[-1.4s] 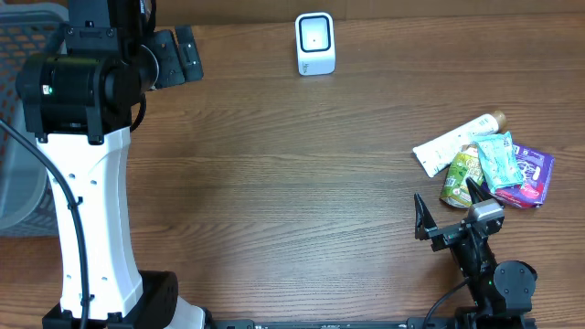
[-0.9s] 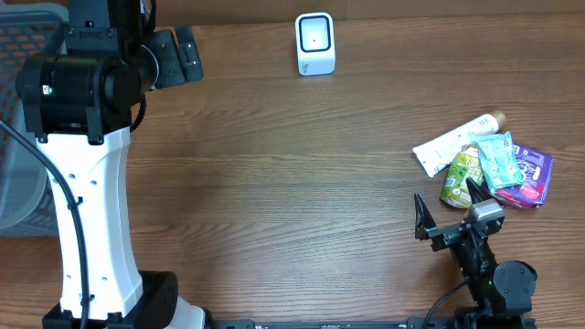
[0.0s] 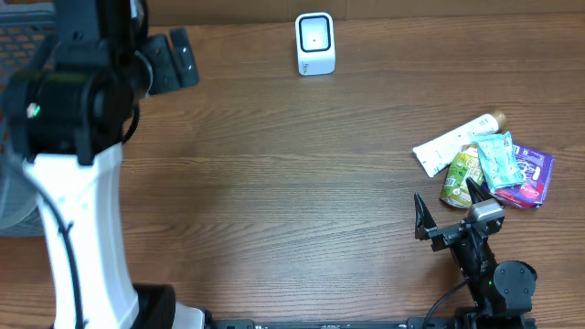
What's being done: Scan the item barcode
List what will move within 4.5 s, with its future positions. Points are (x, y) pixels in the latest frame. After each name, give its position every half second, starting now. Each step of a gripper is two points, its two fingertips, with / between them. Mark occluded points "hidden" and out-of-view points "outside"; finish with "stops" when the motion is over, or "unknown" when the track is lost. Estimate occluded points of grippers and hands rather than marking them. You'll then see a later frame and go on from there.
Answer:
robot's left gripper: (119, 68)/(182, 51) (97, 95)/(166, 78) (154, 132)/(208, 127) (165, 178)/(216, 177) (167, 196)/(215, 194) stops

